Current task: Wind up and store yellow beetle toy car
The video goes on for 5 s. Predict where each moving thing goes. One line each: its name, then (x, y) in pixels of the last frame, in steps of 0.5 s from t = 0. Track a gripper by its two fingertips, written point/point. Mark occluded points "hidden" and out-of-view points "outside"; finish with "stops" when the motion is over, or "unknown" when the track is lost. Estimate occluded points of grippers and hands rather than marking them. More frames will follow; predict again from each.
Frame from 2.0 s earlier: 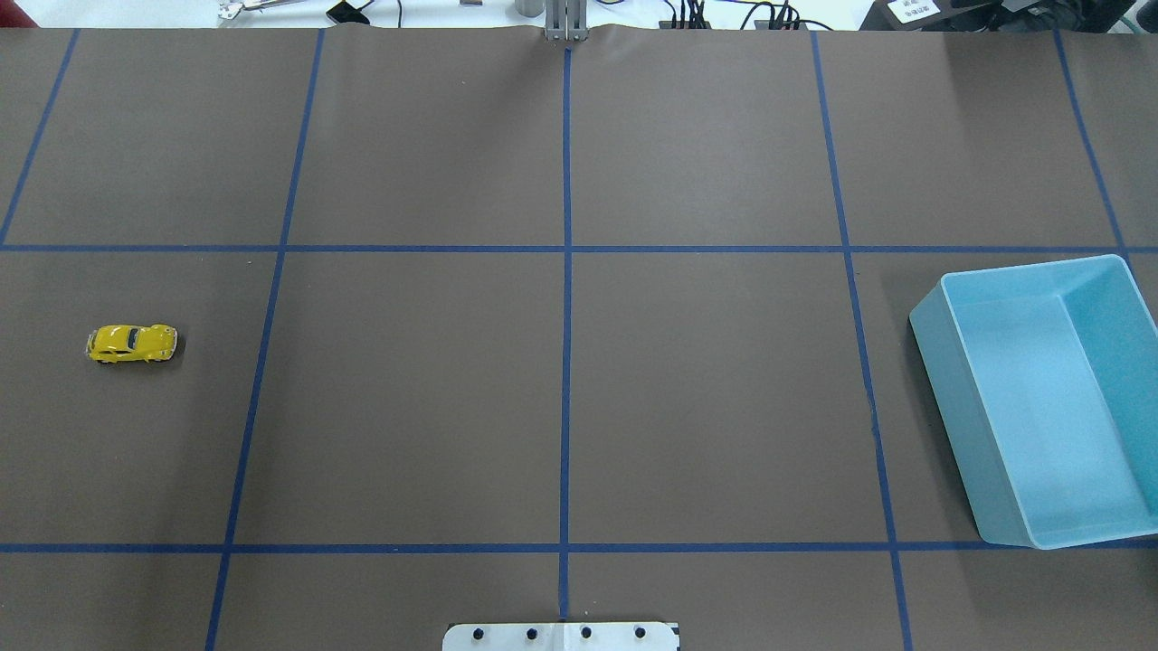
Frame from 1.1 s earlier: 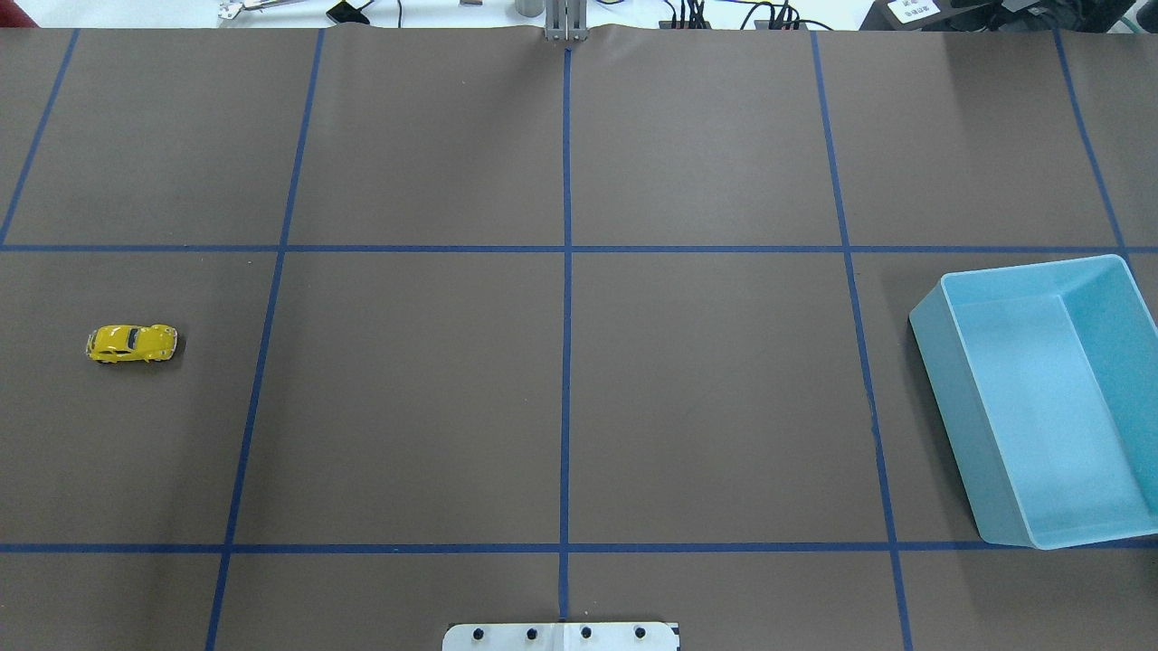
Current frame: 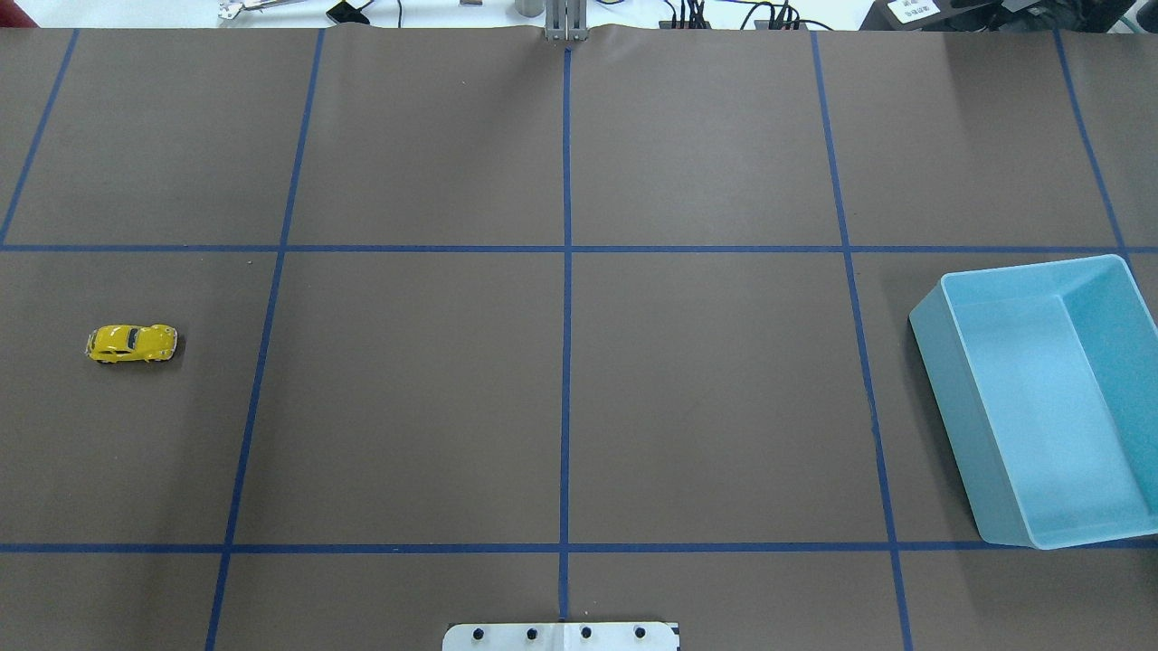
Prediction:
robot's left gripper: outside outside outside outside outside outside (35, 295)/(24, 363) (86, 331)/(67, 399) (81, 339)/(68, 407) (103, 330)/(90, 397) (116, 319)/(104, 383)

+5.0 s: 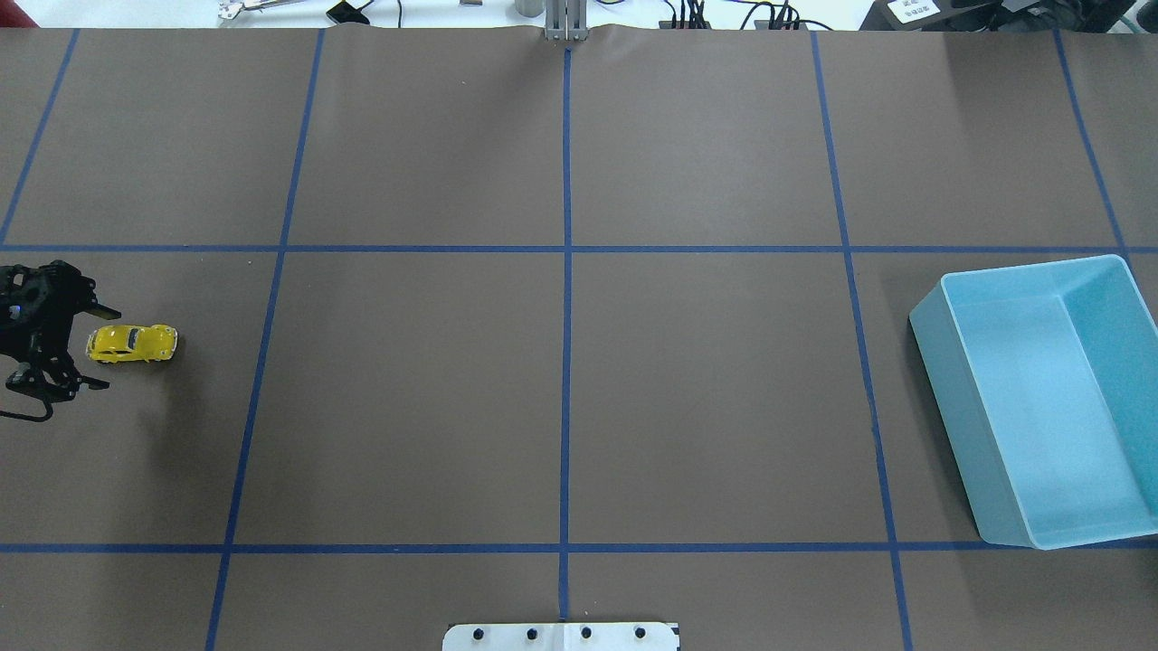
yellow beetle toy car: (132, 344) (132, 344) (133, 343) (140, 341) (146, 338) (194, 310) (242, 298) (289, 318) (309, 332) (305, 340) (295, 340)
robot's left gripper: (116, 320)/(104, 384) (122, 317)/(111, 379) (130, 318)/(120, 375) (133, 329)/(125, 371) (143, 329)/(137, 359) (192, 290)/(185, 322) (250, 279)/(241, 312) (298, 305)/(287, 336) (309, 316)/(298, 346) (306, 325)/(295, 354) (297, 326)/(287, 355)

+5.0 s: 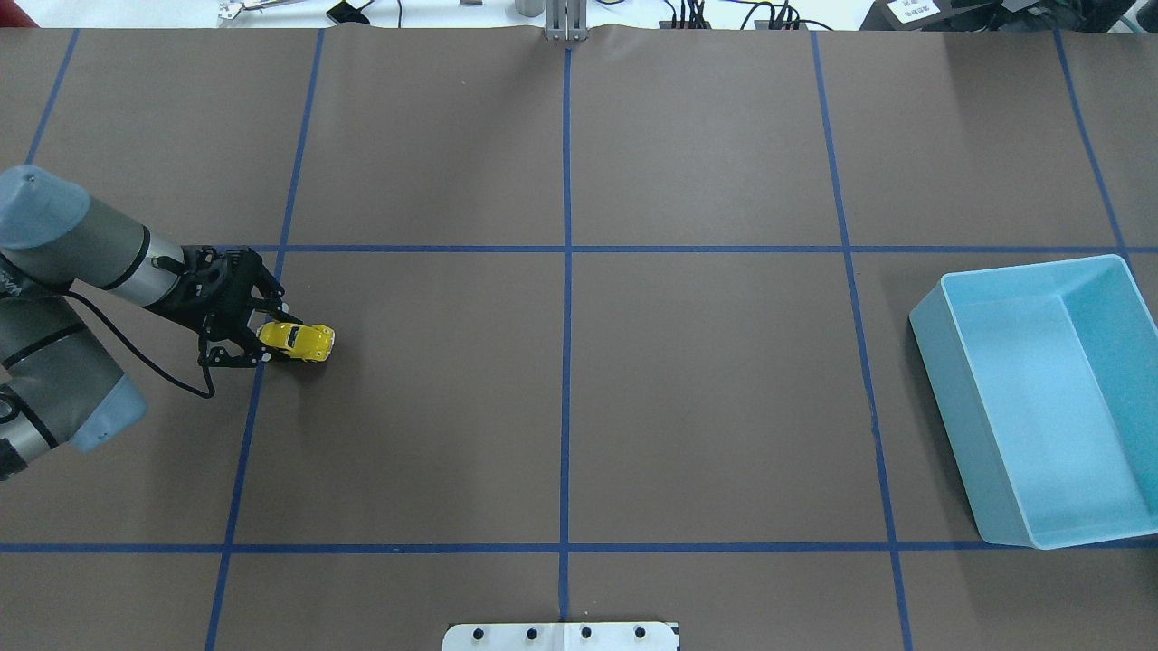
yellow beetle toy car: (295, 340) (286, 342) (278, 344) (269, 345) (261, 345) (253, 345) (247, 346) (243, 347) (270, 352) (395, 366) (589, 387)
robot's left gripper: (298, 326)/(287, 355) (287, 329)/(276, 359) (277, 328)/(267, 357) (268, 330)/(258, 360) (261, 332)/(250, 361) (252, 332)/(242, 361) (246, 333)/(237, 362) (244, 334)/(234, 364) (244, 326)/(228, 372) (240, 312)/(219, 373) (216, 285)/(198, 347)

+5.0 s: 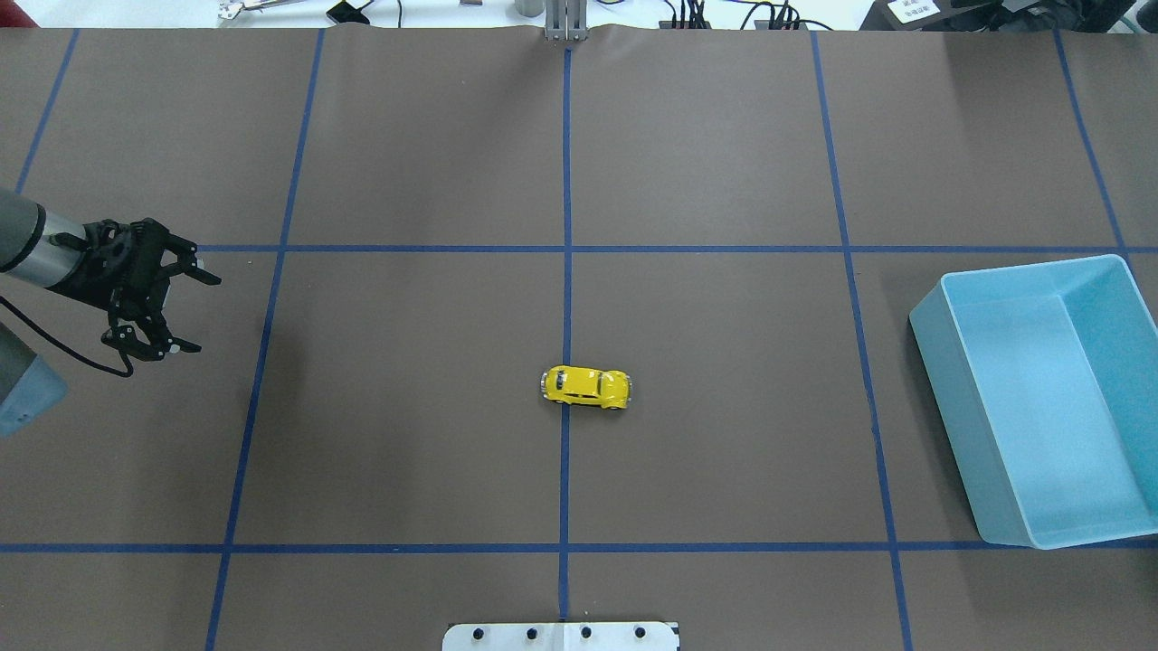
yellow beetle toy car: (586, 387) (676, 397) (711, 400) (726, 401) stops
robot's left gripper: (217, 286)/(199, 348) (149, 245)/(139, 307) outside outside outside outside outside outside outside outside outside
robot's right gripper: outside outside outside outside outside (1083, 216)/(1146, 190) (962, 240)/(1015, 203) (942, 265)/(989, 215) (855, 287)/(880, 219) (765, 368)/(774, 296) (749, 413)/(753, 343)

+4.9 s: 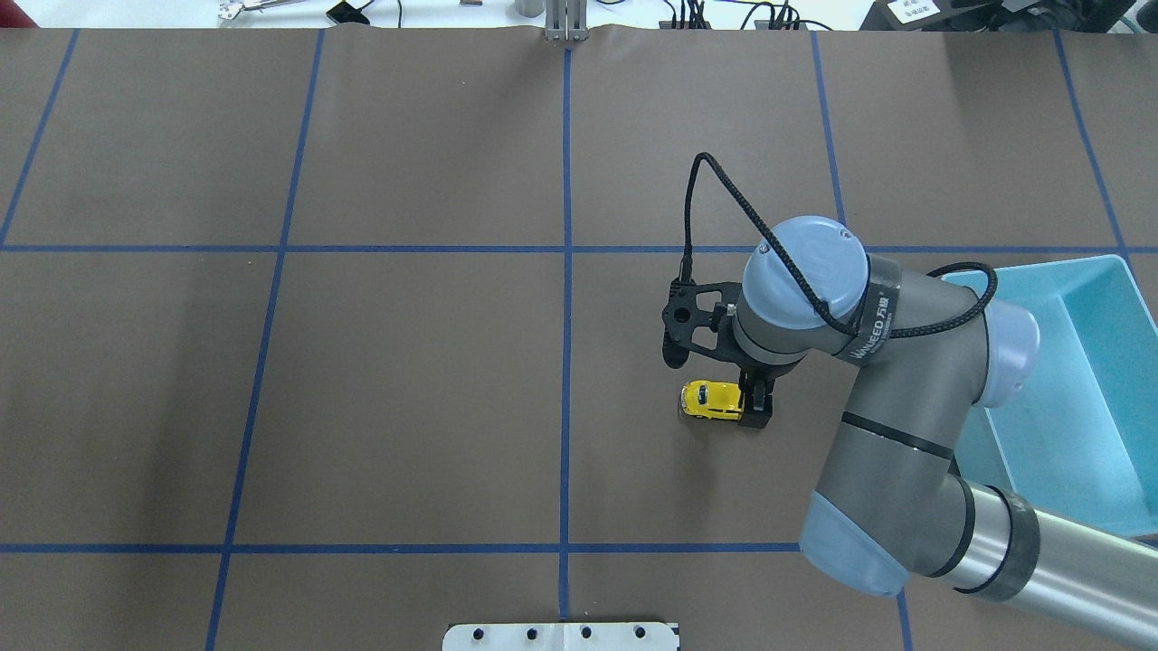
yellow beetle toy car: (726, 401) (726, 401) (726, 401) (726, 401) (726, 401) (722, 397) (732, 368) (785, 307) (915, 276) (1061, 297) (1056, 351)
robot's right gripper: (749, 403)/(754, 333) (749, 436)/(751, 367) (754, 440)/(755, 372) (752, 435)/(754, 368) (747, 428)/(748, 362) (743, 414)/(744, 377) (743, 400)/(745, 363) (795, 330)/(803, 291) (928, 291)/(942, 255) (1076, 326)/(1096, 294) (1116, 367)/(1140, 334)

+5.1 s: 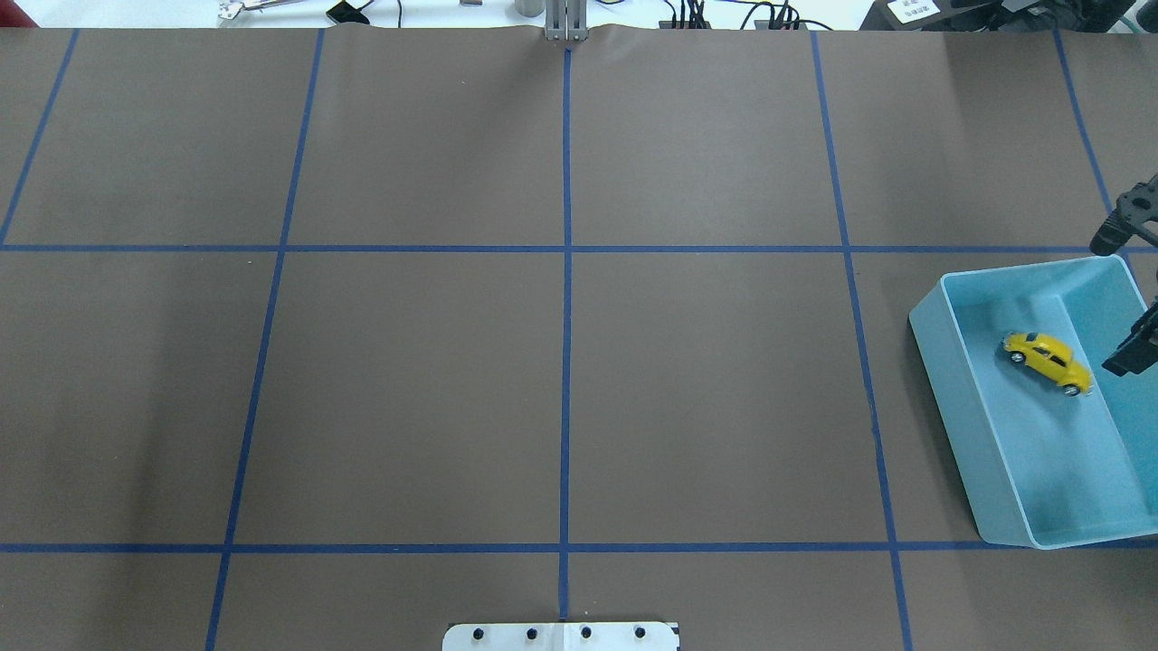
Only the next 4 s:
robot's right gripper: (1114, 367)/(1143, 328) outside outside outside stops

